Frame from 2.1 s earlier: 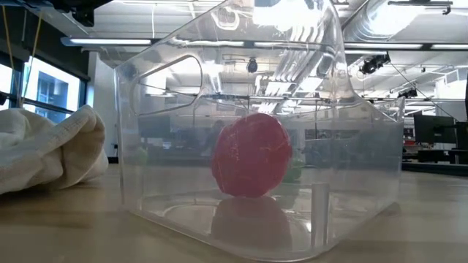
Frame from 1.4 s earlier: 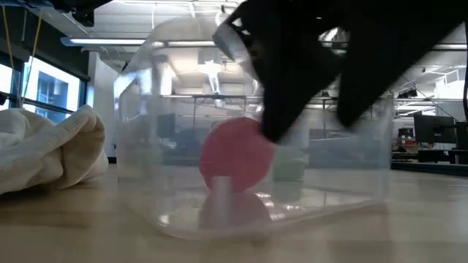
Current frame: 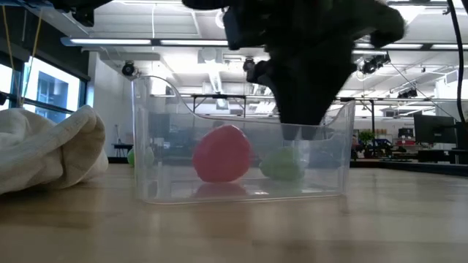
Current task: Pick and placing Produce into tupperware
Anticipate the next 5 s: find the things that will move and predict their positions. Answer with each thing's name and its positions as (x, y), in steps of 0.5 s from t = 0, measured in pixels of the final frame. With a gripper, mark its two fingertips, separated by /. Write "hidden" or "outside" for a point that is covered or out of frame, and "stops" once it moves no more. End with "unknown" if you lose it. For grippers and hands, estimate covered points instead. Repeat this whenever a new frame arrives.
clear plastic container: (241, 148) (267, 151) (281, 152) stops
red toy fruit: (222, 154) (244, 155) (270, 156) (284, 157) stops
robot's right gripper: (309, 142)/(293, 143) (366, 131)/(337, 137) (372, 125)/(342, 132) outside/(289, 9) outside (259, 17)/(265, 24) (263, 5)/(269, 12) outside/(292, 3) (421, 23)/(438, 27) outside outside

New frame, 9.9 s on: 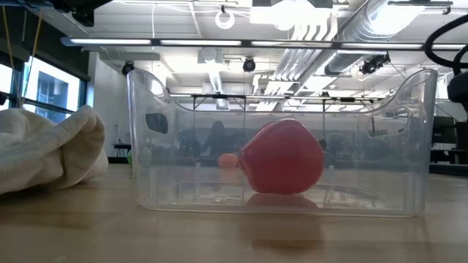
clear plastic container: (282, 153) (282, 153) (282, 153) (282, 153) (282, 153) (282, 153) (262, 97) (285, 95) (275, 106) (255, 151) (260, 152)
red toy fruit: (282, 157) (282, 157) (282, 157) (282, 157) (282, 157) (282, 157) (272, 134) (341, 143) (326, 148) (311, 154) (317, 155)
dark green toy watermelon: hidden hidden (357, 58) (313, 33) (274, 28) (263, 64) (227, 111) (235, 117) (235, 117) (244, 117) (240, 96)
robot's right gripper: outside (421, 127)/outside (318, 52)/(343, 89) outside/(285, 22) (249, 22)/(260, 60) (236, 57)/(246, 94) (194, 112)/(210, 141) (205, 132)/(217, 147) (204, 138)/(223, 135) (219, 138)/(236, 128) (211, 115)/(230, 110)

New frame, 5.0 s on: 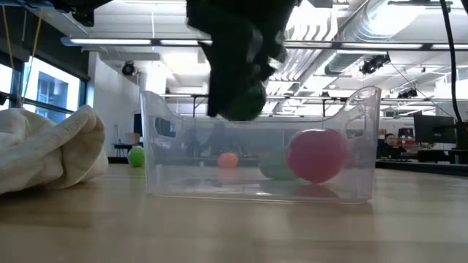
clear plastic container: (260, 152) (260, 151) (261, 151) (263, 152) (263, 152) (263, 152) (263, 152) (265, 152) (281, 152) (293, 151) (291, 151)
red toy fruit: (317, 155) (315, 155) (311, 155) (306, 156) (317, 157) (322, 157) (322, 157) (326, 157) (350, 157) (366, 157) (364, 157)
dark green toy watermelon: (240, 96) (236, 110) (235, 114) (235, 115) (239, 103) (250, 122) (253, 141) (259, 144) (269, 141) (273, 139) (274, 140)
robot's right gripper: (211, 115)/(230, 110) (206, 123)/(218, 135) (198, 147)/(212, 152) (205, 133)/(216, 136) (203, 116)/(215, 122) (222, 138)/(231, 137) (225, 159)/(235, 159) (230, 164)/(241, 166) (271, 168)/(256, 170) (252, 167)/(250, 167) (249, 167)/(253, 169)

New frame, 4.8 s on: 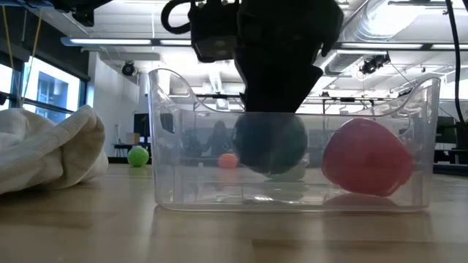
clear plastic container: (293, 151) (288, 152) (288, 152) (288, 152) (284, 152) (283, 152) (283, 152) (281, 152) (277, 152) stops
red toy fruit: (366, 157) (361, 157) (359, 157) (358, 157) (352, 157) (351, 158) (351, 158) (349, 158) stops
dark green toy watermelon: (270, 138) (280, 142) (282, 143) (282, 144) (266, 142) (233, 129) (218, 122) (214, 120) (212, 146) (207, 153) (204, 154)
robot's right gripper: (247, 167)/(249, 167) (260, 171)/(264, 172) (260, 172)/(267, 172) (255, 171)/(264, 170) (234, 165)/(252, 169) (194, 145)/(224, 157) (171, 132)/(211, 154) (170, 132)/(211, 154) (168, 131)/(213, 154) (174, 136)/(222, 158) (166, 106)/(225, 143)

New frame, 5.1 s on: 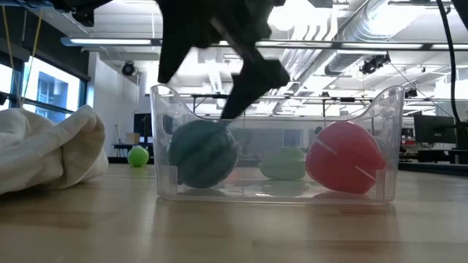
robot's right gripper: (163, 84)/(222, 125) (171, 8)/(223, 56) outside/(212, 46) (170, 15)/(207, 55) (171, 36)/(203, 64) (198, 79)/(220, 89) (216, 104)/(238, 111) (216, 148)/(239, 154) (213, 146)/(235, 153) (209, 144)/(231, 152) (213, 146)/(235, 152)

